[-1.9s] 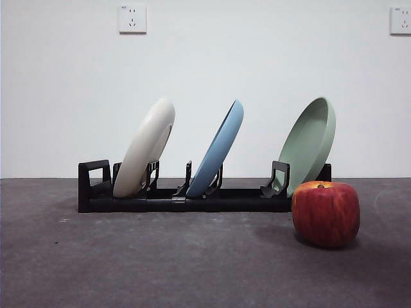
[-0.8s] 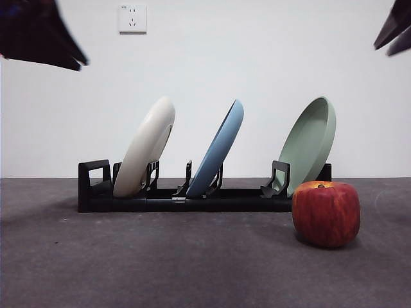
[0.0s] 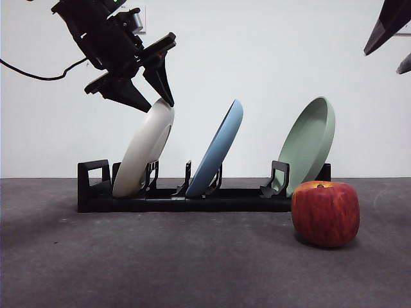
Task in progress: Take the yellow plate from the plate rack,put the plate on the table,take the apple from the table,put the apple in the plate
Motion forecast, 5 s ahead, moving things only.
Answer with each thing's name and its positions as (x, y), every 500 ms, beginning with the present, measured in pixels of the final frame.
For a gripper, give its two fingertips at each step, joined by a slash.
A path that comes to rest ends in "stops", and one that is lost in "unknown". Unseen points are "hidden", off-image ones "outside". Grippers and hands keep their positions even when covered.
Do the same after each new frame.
pale yellow plate: (145, 148) (145, 137) (114, 43) (115, 14) (136, 122) (153, 217) (161, 237) stops
red apple: (326, 214) (326, 214) (326, 214) (326, 214) (326, 214) (326, 214) (326, 214) (326, 214) (326, 214) (328, 214) (277, 116)
left gripper: (150, 112)/(173, 106) (164, 94)/(172, 97) outside outside (194, 171)/(205, 180) (203, 213)/(217, 225) (209, 114)/(222, 124) outside outside outside outside
right gripper: (365, 55)/(398, 73) (365, 55)/(398, 73) (365, 55)/(398, 73) (365, 55)/(398, 73) (365, 55)/(398, 73) (366, 56)/(399, 75) (345, 37)/(391, 63) (303, 75)/(362, 93) (287, 182)/(349, 182) (297, 231)/(352, 216) (247, 131)/(301, 123)

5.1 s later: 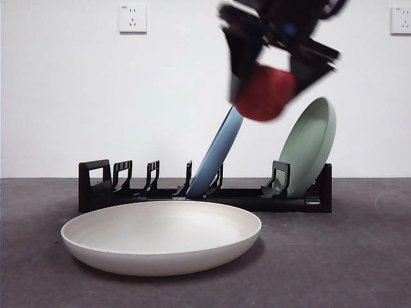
red apple: (264, 90) (195, 155) (175, 201) (175, 211) (171, 212) (166, 212) stops
left gripper: outside outside outside outside outside outside outside (64, 18)/(68, 14) (46, 54)/(50, 50) (30, 87)/(34, 82) outside
right gripper: (233, 103)/(288, 98) (162, 171)/(218, 159) (141, 221)/(200, 204) (140, 232)/(202, 215) (132, 219)/(204, 213) (148, 127)/(212, 134) (234, 21)/(268, 32) outside (398, 39)/(400, 43) (396, 57)/(398, 61) (395, 64)/(398, 68)

